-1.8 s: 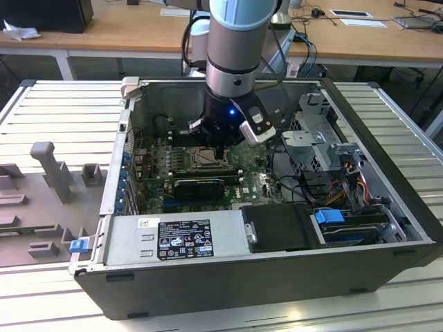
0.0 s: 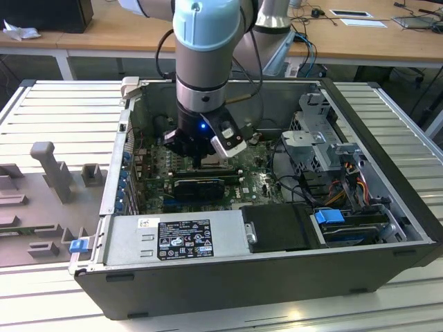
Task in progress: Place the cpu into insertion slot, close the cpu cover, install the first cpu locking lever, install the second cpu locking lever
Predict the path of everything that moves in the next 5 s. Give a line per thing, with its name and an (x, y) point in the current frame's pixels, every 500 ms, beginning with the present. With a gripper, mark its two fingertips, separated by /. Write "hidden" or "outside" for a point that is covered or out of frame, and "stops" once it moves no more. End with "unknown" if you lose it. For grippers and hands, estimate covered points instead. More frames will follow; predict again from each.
gripper: (197, 166)/(197, 166) (193, 170)/(193, 170) (191, 168)/(191, 168) (191, 169)/(191, 169) (191, 167)/(190, 167) (191, 158)/(190, 158) (195, 152)/(194, 152) (205, 152)/(205, 152) (207, 154)/(207, 154) (206, 158)/(206, 158) (199, 163)/(198, 163)

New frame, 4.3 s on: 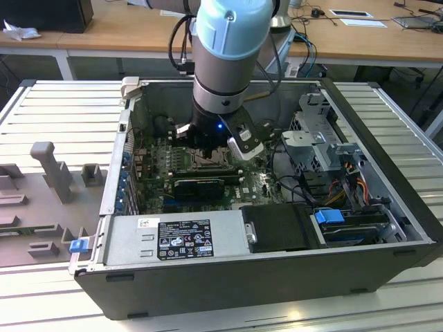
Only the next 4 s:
gripper: (207, 156)/(207, 156) (199, 161)/(199, 161) (197, 166)/(197, 166) (193, 171)/(193, 171) stops

